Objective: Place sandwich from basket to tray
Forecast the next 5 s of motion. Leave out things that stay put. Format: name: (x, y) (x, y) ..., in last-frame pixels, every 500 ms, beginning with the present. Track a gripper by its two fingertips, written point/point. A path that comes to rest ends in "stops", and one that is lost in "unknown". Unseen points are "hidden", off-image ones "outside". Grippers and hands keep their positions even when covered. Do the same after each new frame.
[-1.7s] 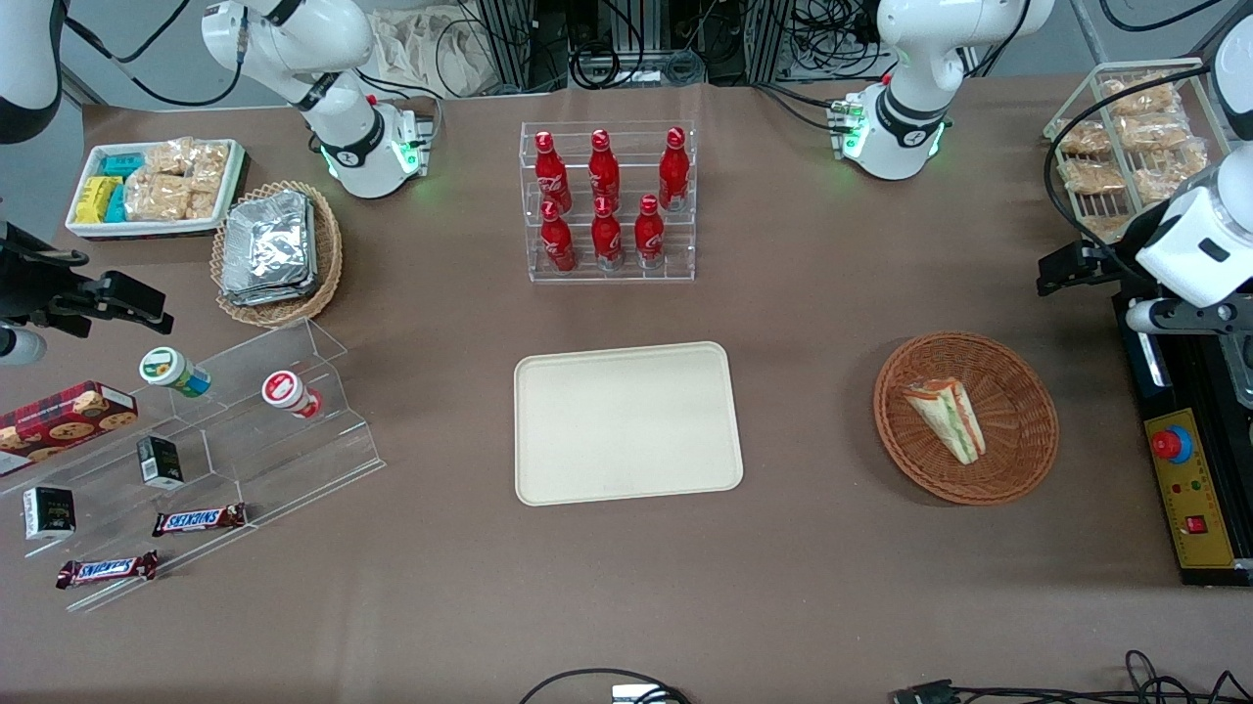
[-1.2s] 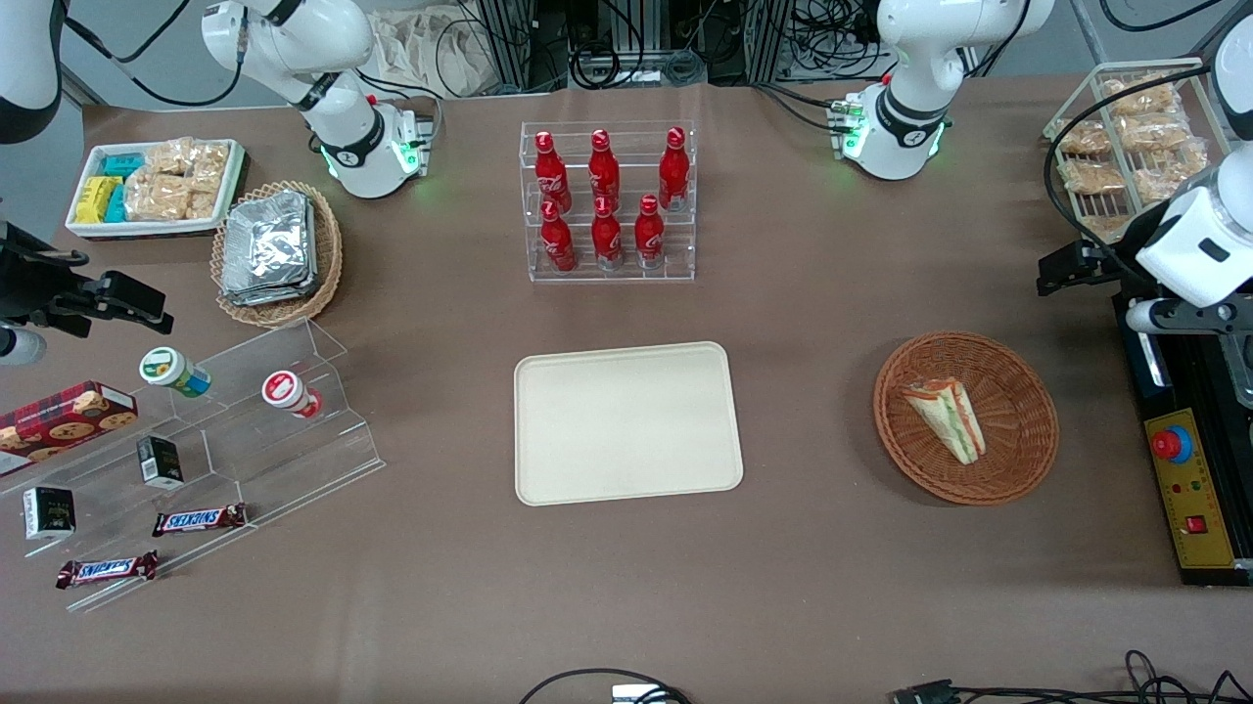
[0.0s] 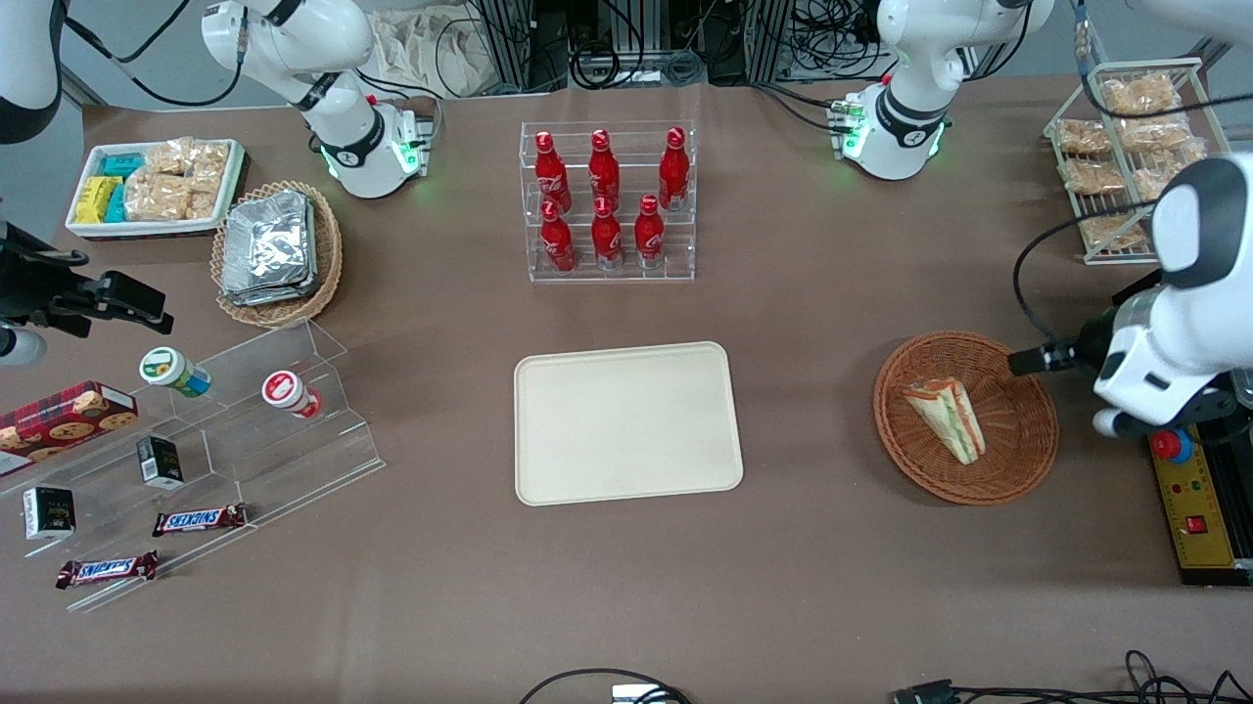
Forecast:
wrapped triangular sandwich: (948, 417) (948, 417) (948, 417) (948, 417) (948, 417) (949, 418) (952, 405) (880, 389) hidden hidden hidden
gripper: (1013, 366)/(1076, 350) (977, 419)/(1031, 398) (944, 430)/(991, 406) (928, 428)/(971, 403) (920, 422)/(961, 399) (929, 415)/(945, 406) (949, 402)/(960, 396) (869, 385)/(881, 382) (773, 372)/(785, 371) (712, 381)/(723, 381) (717, 394)/(728, 394)

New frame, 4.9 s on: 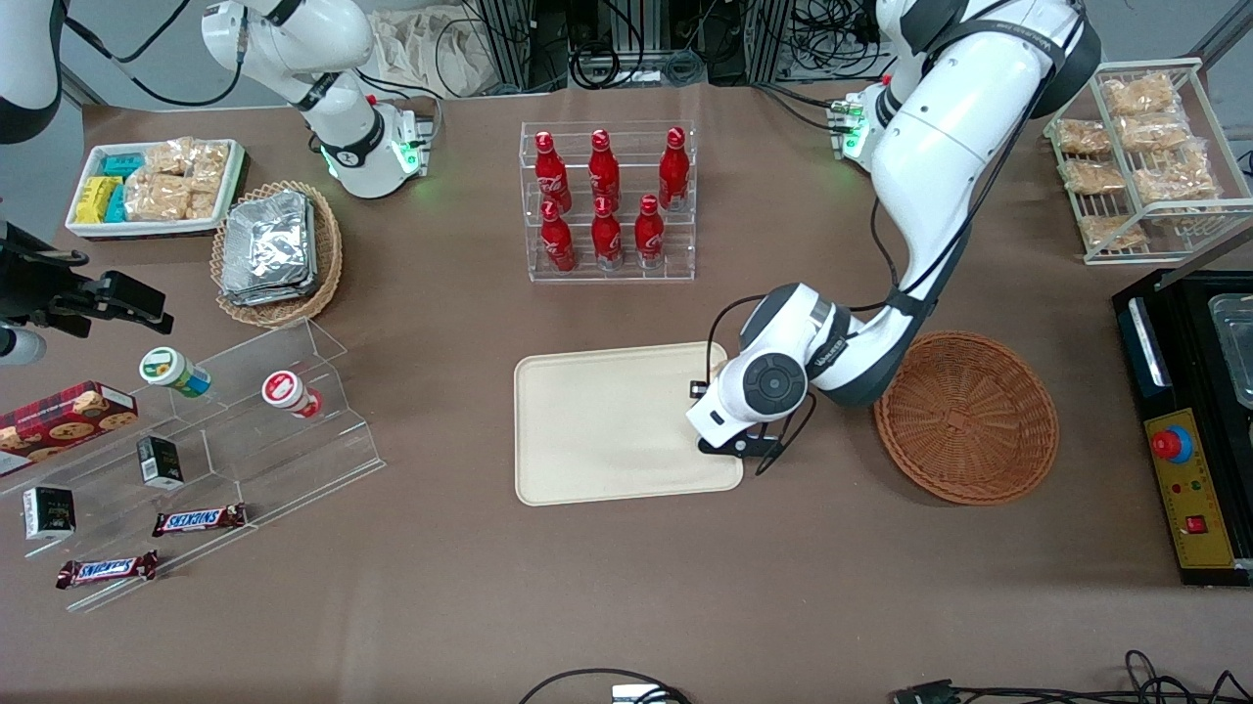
gripper: (718, 394)/(729, 394) (700, 395)/(712, 396) (698, 395)/(711, 396) (680, 404)/(726, 408) (726, 427)/(785, 426) (865, 390)/(937, 383) (964, 333)/(1044, 325) (992, 317)/(1072, 306) (986, 311)/(1066, 301) (1023, 296)/(1106, 291) (1030, 276)/(1111, 274)

